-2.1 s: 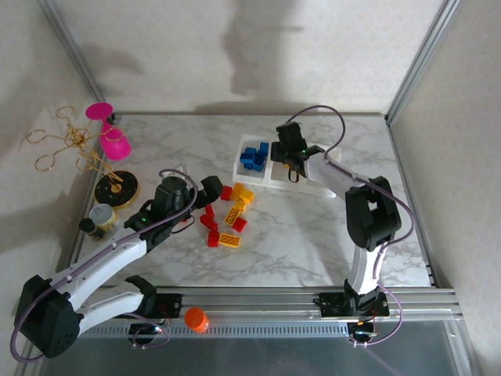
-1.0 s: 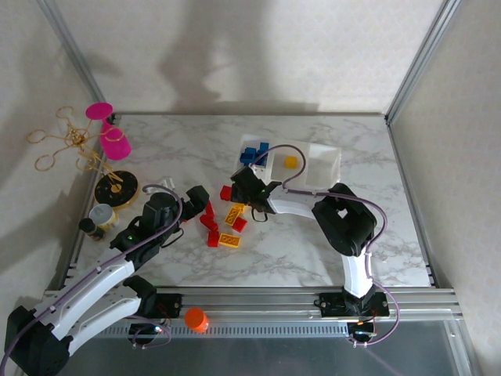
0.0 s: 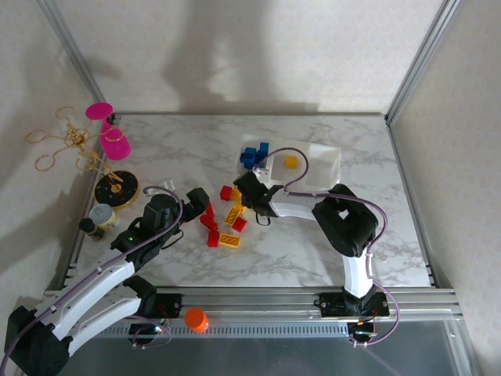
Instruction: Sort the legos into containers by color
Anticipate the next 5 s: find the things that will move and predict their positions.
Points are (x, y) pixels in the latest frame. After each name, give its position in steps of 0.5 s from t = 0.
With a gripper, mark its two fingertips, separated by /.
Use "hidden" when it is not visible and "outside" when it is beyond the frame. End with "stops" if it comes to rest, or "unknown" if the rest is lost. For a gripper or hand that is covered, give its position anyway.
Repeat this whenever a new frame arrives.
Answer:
robot's left gripper: (181, 204)/(202, 192) (186, 202)/(207, 190) (196, 194)/(217, 183) (199, 192)/(220, 182) (196, 189)/(217, 179) (187, 201)/(208, 190) (184, 202)/(205, 191) (184, 204)/(206, 192) (187, 205)/(208, 193) (203, 207)/(224, 198) (207, 200)/(228, 190)
robot's right gripper: (249, 195)/(260, 196) (254, 182)/(264, 184) (283, 161)/(292, 163) (278, 156)/(293, 159) (258, 173)/(277, 173) (236, 198)/(257, 198) (232, 202)/(249, 201) (238, 204)/(248, 204) (249, 195)/(257, 195) (287, 167)/(295, 168) (282, 153)/(296, 155)

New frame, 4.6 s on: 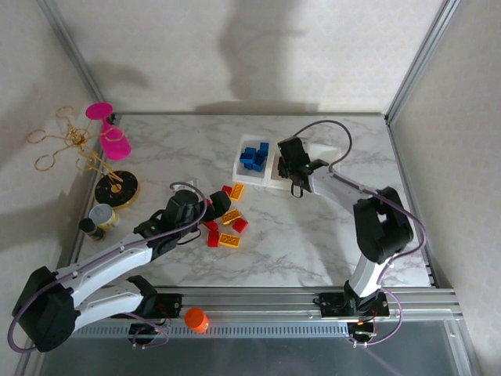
long yellow lego brick: (237, 191) (237, 191) (237, 191) hidden (236, 193) hidden hidden hidden (279, 172) stops
robot's left gripper: (204, 206)/(226, 197) (207, 199)/(229, 190) (202, 198)/(223, 189) (189, 204)/(211, 193) (185, 207)/(207, 197) (185, 208)/(208, 198) (187, 209)/(210, 198) (193, 208)/(214, 198) (205, 203)/(227, 194) (208, 200)/(230, 191) (205, 198)/(227, 189)
robot's right gripper: (286, 165)/(295, 166) (281, 153)/(294, 154) (255, 167)/(271, 167) (238, 195)/(255, 195) (228, 190)/(246, 190) (232, 193)/(245, 193) (239, 197)/(247, 196) (248, 185)/(256, 185) (281, 164)/(289, 165) (281, 158)/(293, 159) (266, 165)/(282, 165)

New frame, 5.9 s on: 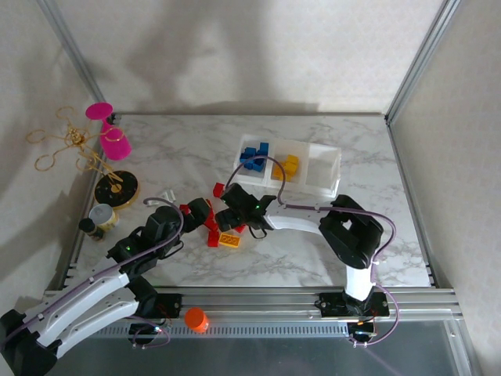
robot's left gripper: (181, 214)/(203, 202) (180, 215)/(202, 203) (180, 216)/(202, 203) (181, 214)/(202, 202) (198, 210)/(220, 199) (209, 202)/(231, 192) (209, 200)/(231, 191) (200, 203)/(221, 194) (183, 217)/(204, 204) (177, 223)/(199, 209) (172, 221)/(193, 207)
robot's right gripper: (223, 220)/(244, 211) (219, 218)/(238, 210) (222, 217)/(237, 210) (227, 204)/(242, 199) (274, 167)/(289, 168) (279, 152)/(296, 153) (280, 147)/(300, 148) (259, 177)/(281, 174) (236, 231)/(255, 221) (229, 255)/(246, 243) (225, 246)/(239, 236)

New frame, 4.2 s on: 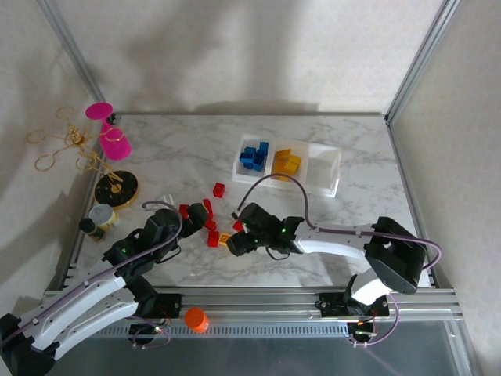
long yellow lego brick: (229, 240) (229, 240) (229, 240) (247, 214) (265, 187) (276, 172) hidden hidden (278, 162) stops
robot's left gripper: (180, 220)/(201, 208) (175, 223)/(196, 209) (171, 222)/(192, 207) (171, 221)/(192, 207) (185, 211)/(208, 199) (198, 203)/(221, 192) (199, 201)/(222, 191) (195, 198)/(217, 188) (179, 211)/(201, 198) (175, 214)/(197, 200) (175, 214)/(197, 200)
robot's right gripper: (232, 244)/(248, 233) (227, 251)/(243, 240) (227, 244)/(238, 237) (228, 237)/(235, 233) (259, 189)/(267, 188) (280, 157)/(287, 158) (279, 154)/(295, 155) (262, 169)/(284, 167) (236, 216)/(258, 208) (233, 230)/(251, 219) (232, 227)/(244, 219)

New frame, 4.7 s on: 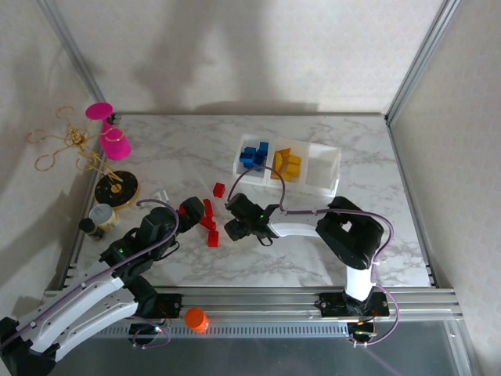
robot's left gripper: (175, 214)/(197, 200) (175, 214)/(196, 200) (178, 213)/(199, 200) (198, 203)/(220, 193) (211, 195)/(234, 187) (213, 194)/(235, 186) (203, 192)/(226, 184) (184, 203)/(206, 192) (174, 206)/(196, 193) stops
robot's right gripper: (232, 229)/(247, 219) (234, 226)/(243, 219) (235, 220)/(245, 215) (280, 177)/(291, 177) (314, 154)/(324, 156) (314, 151)/(330, 155) (281, 166)/(301, 166) (239, 195)/(260, 192) (215, 186)/(234, 185) (214, 187)/(229, 186) (220, 193)/(231, 191)

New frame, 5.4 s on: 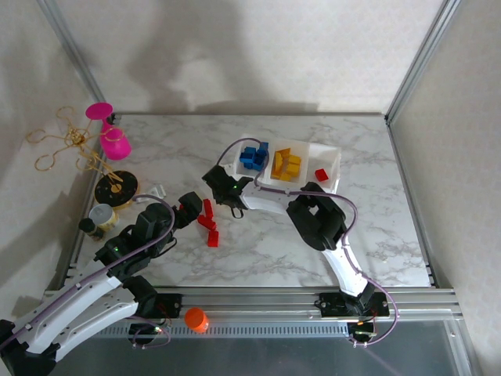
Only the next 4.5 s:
robot's left gripper: (172, 208)/(194, 195) (184, 206)/(206, 196) (203, 202)/(225, 193) (212, 196)/(235, 188) (207, 195)/(230, 187) (187, 200)/(210, 190) (169, 209)/(192, 196) (168, 212)/(191, 199) (169, 212)/(192, 199) (181, 210)/(204, 199)
robot's right gripper: (223, 191)/(230, 190) (247, 175)/(256, 175) (307, 162)/(315, 164) (314, 156)/(324, 159) (301, 150)/(317, 154) (242, 186)/(261, 184) (203, 201)/(222, 197) (204, 205)/(215, 202) (211, 204)/(217, 202) (260, 175)/(266, 175)

